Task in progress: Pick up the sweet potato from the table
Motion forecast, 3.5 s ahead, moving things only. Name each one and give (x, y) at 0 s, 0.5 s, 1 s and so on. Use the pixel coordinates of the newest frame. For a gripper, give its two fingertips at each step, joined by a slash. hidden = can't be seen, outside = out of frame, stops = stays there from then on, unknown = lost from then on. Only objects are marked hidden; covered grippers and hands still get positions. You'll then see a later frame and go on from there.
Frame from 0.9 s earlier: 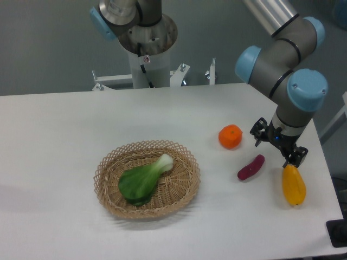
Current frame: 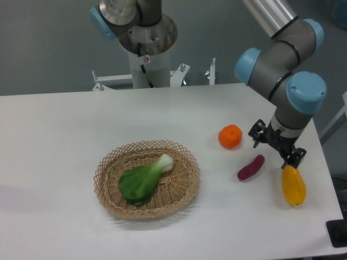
purple sweet potato: (251, 168) (251, 168) (251, 168) (249, 167) (247, 166) (251, 164) (258, 156) (265, 152)
gripper: (284, 164)/(258, 145) (268, 172)/(244, 152) (259, 175)/(237, 157) (255, 175)/(235, 159) (247, 170)/(244, 167) (251, 168)/(249, 167) (260, 159)/(257, 158) (266, 155)/(263, 153)

